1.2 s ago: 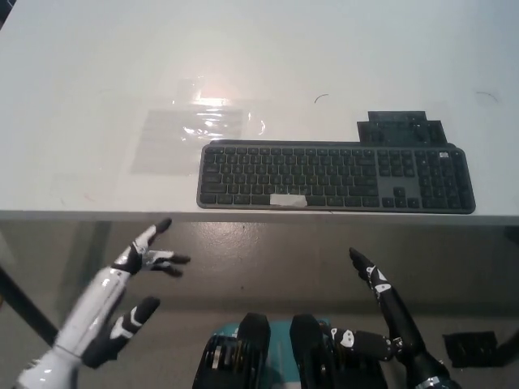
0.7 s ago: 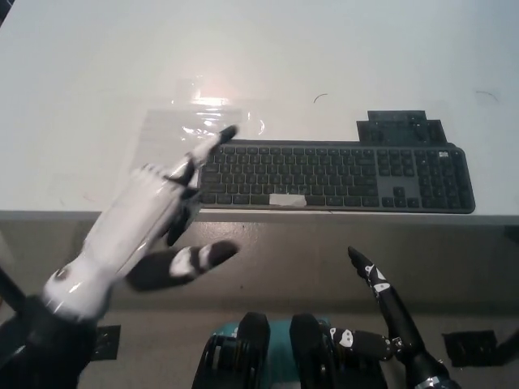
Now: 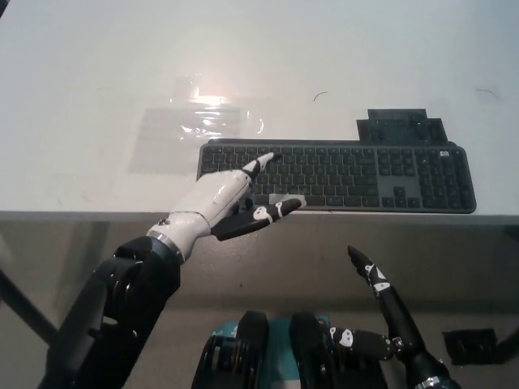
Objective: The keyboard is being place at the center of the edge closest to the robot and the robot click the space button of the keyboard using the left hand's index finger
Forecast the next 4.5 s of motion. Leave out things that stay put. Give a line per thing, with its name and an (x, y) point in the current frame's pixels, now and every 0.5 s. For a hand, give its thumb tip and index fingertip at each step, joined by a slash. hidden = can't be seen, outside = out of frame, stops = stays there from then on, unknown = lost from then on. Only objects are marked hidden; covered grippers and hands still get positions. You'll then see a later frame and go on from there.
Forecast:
left robot hand: (298, 203)/(279, 156) (299, 226)/(278, 189) (305, 234)/(283, 197) (306, 232)/(289, 197) (317, 267)/(301, 219) (285, 268)/(281, 198) (223, 282)/(225, 228) (202, 289)/(199, 260) (198, 294)/(192, 265) (197, 306)/(191, 276)
right robot hand: (320, 326)/(350, 248) (319, 323)/(349, 245) (319, 323)/(349, 245) (319, 321)/(349, 241) (319, 322)/(349, 243) (321, 325)/(350, 247) (320, 327)/(350, 249) (309, 325)/(346, 249) (303, 326)/(350, 253) (317, 338)/(365, 263)

